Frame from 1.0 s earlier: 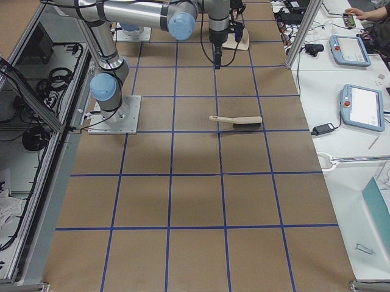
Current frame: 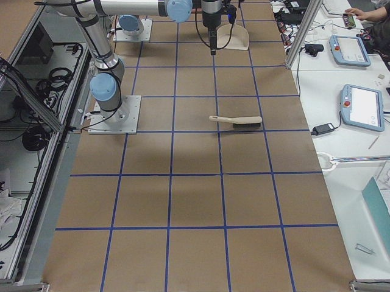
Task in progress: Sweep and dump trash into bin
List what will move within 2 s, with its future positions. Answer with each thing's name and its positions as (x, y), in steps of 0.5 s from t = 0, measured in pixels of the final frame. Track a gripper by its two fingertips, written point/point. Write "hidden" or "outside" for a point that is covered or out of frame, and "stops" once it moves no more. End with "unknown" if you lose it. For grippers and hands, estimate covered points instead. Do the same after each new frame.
robot's left gripper: (239, 9)/(229, 10) outside outside outside outside

